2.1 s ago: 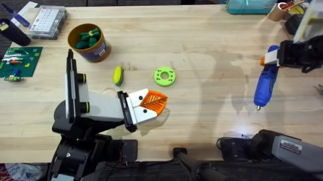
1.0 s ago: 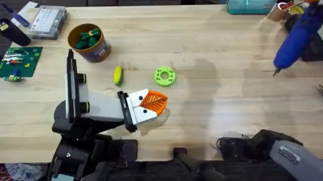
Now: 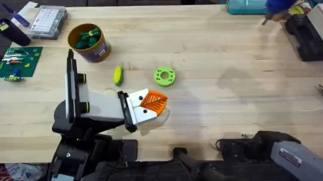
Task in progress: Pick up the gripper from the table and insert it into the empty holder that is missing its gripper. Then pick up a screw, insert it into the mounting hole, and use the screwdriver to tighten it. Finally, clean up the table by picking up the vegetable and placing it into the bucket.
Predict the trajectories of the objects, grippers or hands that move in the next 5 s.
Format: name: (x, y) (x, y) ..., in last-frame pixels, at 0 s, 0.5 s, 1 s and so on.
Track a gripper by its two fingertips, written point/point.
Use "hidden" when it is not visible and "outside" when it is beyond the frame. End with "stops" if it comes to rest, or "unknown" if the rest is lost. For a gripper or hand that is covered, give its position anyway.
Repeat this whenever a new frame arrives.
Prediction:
blue electric screwdriver: (279, 3) (237, 2) (188, 3) (154, 10) (136, 23) (118, 35) (117, 43) (120, 50) (120, 53) (118, 56) (119, 57)
robot's right gripper: outside outside outside outside outside outside (88, 27)/(88, 25) (100, 46)/(100, 44) (99, 48)/(99, 47) (98, 51)/(98, 49) (99, 54)/(99, 52)

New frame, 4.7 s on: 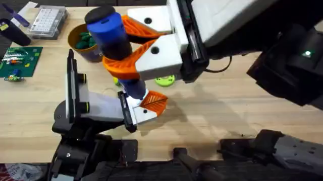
blue electric screwdriver: (119, 56) (119, 58) (120, 59) (120, 59) (123, 53) (135, 26) (159, 13) (168, 9) hidden hidden hidden
robot's right gripper: (99, 52)/(99, 50) (99, 54)/(99, 53) (103, 55)/(103, 54) (104, 56)/(104, 54) (98, 46)/(98, 44) outside outside (167, 5)/(168, 4) (182, 20)/(182, 20) (181, 27)/(181, 27) (181, 32)/(182, 30)

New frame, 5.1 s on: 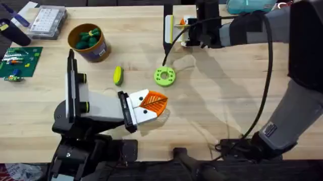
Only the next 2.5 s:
robot's right gripper: (181, 36)/(182, 27) (177, 39)/(183, 18) (175, 43)/(182, 22) stops

